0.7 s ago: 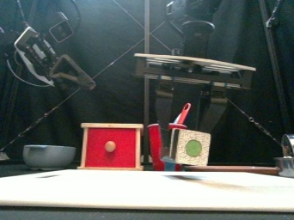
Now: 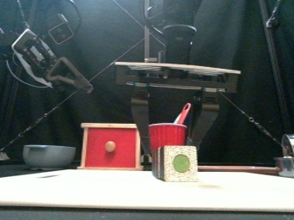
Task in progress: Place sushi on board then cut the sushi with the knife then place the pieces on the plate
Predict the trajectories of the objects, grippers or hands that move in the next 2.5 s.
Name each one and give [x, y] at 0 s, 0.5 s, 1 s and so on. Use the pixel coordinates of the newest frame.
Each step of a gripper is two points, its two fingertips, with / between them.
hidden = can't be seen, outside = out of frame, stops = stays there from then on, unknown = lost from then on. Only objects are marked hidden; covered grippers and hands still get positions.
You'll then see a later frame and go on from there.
blue and white knife: [174, 132] [174, 132] [174, 132] [174, 132] [178, 125] [181, 121]
left gripper: [91, 89]/[89, 92] [91, 91]/[88, 94] [90, 93]/[87, 96] [90, 96]/[86, 98] [88, 100]/[85, 102] [87, 103]/[84, 105]
right gripper: [150, 159]/[187, 158] [161, 143]/[189, 142] [172, 126]/[191, 127] [183, 109]/[193, 112] [182, 109]/[191, 111] [182, 108]/[190, 111]

